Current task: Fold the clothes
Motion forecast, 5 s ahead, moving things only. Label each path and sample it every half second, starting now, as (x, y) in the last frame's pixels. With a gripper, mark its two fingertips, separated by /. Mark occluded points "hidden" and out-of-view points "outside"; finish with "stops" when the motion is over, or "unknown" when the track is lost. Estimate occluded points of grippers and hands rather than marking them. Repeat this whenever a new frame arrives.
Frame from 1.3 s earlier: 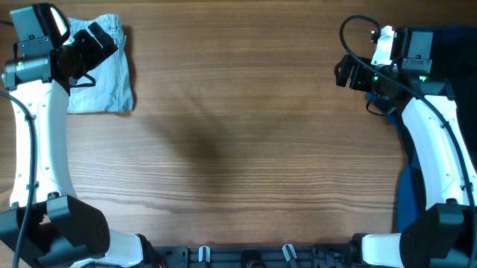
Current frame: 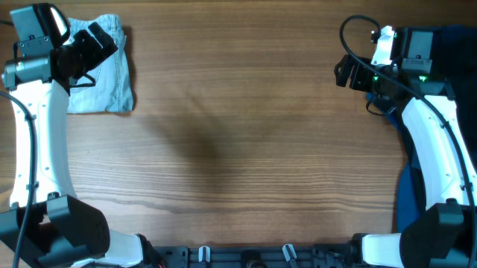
robot's left gripper: (80, 64)/(110, 40) (80, 65)/(111, 41) (81, 65)/(111, 41) (81, 65)/(111, 41) (81, 65)/(111, 41) (81, 65)/(111, 41) (81, 65)/(111, 41) (54, 53)/(90, 27) (44, 136)/(91, 114) (108, 152)/(143, 139) (117, 135)/(149, 129)
robot's right gripper: (337, 69)/(371, 76) (364, 72)/(415, 67) (366, 170)/(417, 156) (344, 136)/(388, 127) (332, 137)/(371, 130) (328, 140)/(365, 136) stops

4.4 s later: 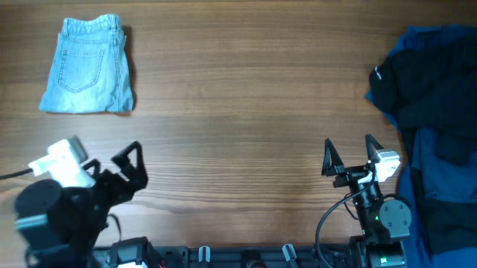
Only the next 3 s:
robot's left gripper: (98, 159)/(135, 143) (118, 133)/(150, 128) (113, 145)/(144, 135) (114, 145)/(151, 140) (117, 142)/(158, 142) stops

